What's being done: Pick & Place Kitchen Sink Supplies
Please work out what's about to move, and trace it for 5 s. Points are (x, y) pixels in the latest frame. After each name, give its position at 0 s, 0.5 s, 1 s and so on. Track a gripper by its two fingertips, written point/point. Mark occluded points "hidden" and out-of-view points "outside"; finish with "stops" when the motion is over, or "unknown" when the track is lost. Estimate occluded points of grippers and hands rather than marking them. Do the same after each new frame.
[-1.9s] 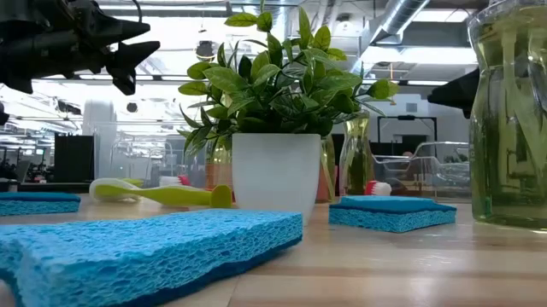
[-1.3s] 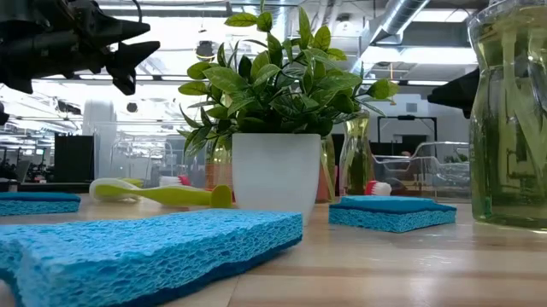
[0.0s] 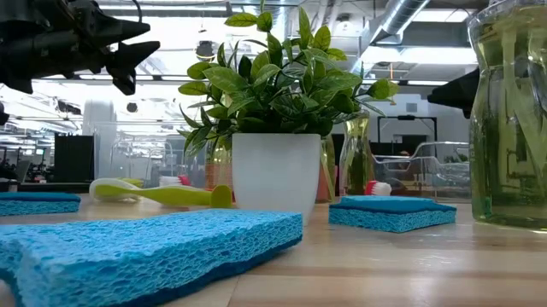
robot's left gripper: (160, 46)/(151, 31) (160, 46)/(151, 31) (160, 46)/(151, 31) (160, 46)/(151, 31) (160, 46)/(151, 31) (160, 45)/(151, 31) (159, 41)/(151, 32) outside outside outside outside
robot's right gripper: (444, 86)/(439, 91) (444, 86)/(439, 91) (444, 87)/(439, 91) (444, 87)/(439, 91) (444, 86)/(439, 91) (444, 86)/(439, 91) (444, 86)/(439, 91) (444, 86)/(439, 91) (439, 90)/(436, 93) (436, 23)/(433, 31) outside

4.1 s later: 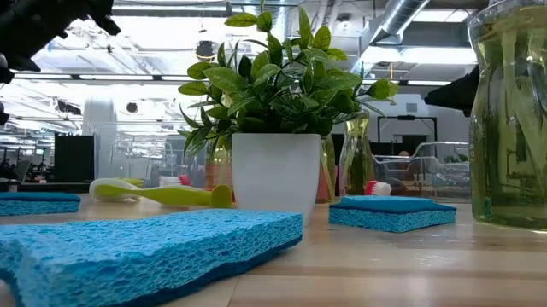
robot's left gripper: outside outside outside outside (190, 21)/(179, 6) (197, 14)/(189, 1) (201, 15)/(194, 2) stops
robot's right gripper: (439, 88)/(435, 92) outside/(442, 6) outside outside outside outside outside outside outside outside outside

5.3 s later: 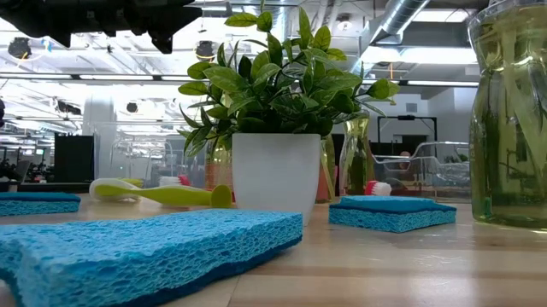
robot's left gripper: (201, 12)/outside (201, 12)/outside (198, 22)/(191, 9) (166, 42)/(157, 30) (161, 91)/(153, 80) (157, 108)/(148, 98) (144, 100)/(129, 87) stops
robot's right gripper: (487, 10)/(479, 24) (489, 18)/(481, 32) (489, 18)/(481, 32) (489, 18)/(481, 32) (489, 18)/(481, 32) (489, 18)/(481, 32) (489, 18)/(481, 32) (503, 5)/(494, 20) outside outside outside

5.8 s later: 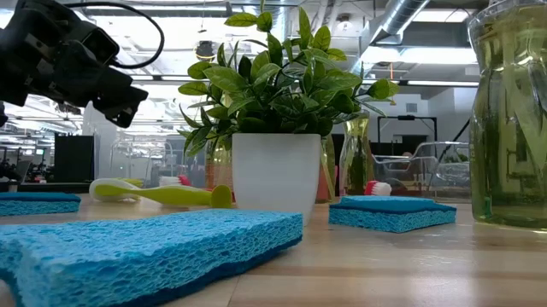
clear bottle of yellow dish soap: (523, 109) (523, 109) (522, 109) (520, 109) (519, 109) (518, 109) (514, 110) (507, 111) (500, 108) (481, 67) (424, 25)

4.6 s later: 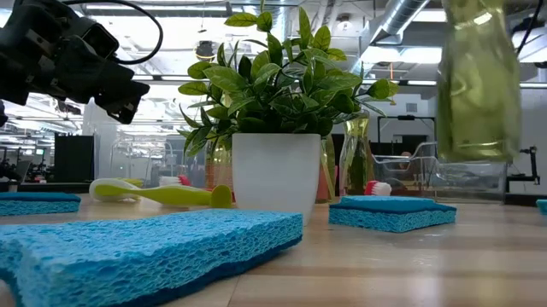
clear bottle of yellow dish soap: (478, 60) (416, 20) (372, 6) (317, 2) (270, 2) (243, 0) (237, 0) (237, 0) (240, 0) (243, 0) (245, 0)
robot's left gripper: (147, 89)/(132, 76) (147, 88)/(133, 75) (147, 88)/(132, 74) (147, 87)/(133, 74) (148, 86)/(133, 73) (148, 85)/(133, 72) (148, 84)/(133, 70) (149, 83)/(134, 69) (151, 72)/(136, 59) (150, 18)/outside (149, 11)/outside

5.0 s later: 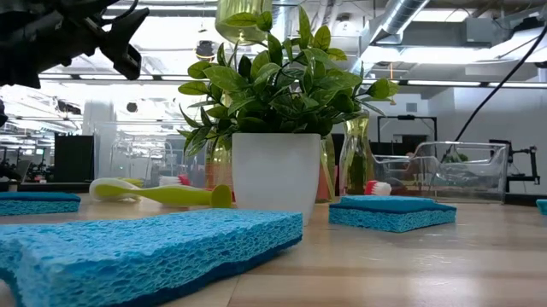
clear bottle of yellow dish soap: (245, 0) (245, 0) (247, 0) (246, 0) (249, 0) (248, 0) (245, 1) (229, 4) (235, 1) (259, 0) (249, 0)
robot's left gripper: (149, 11)/outside (159, 25)/(144, 3) (173, 50)/(155, 14) (173, 48)/(155, 11) (172, 45)/(148, 4) (173, 46)/outside (167, 17)/outside (197, 9)/outside outside outside outside

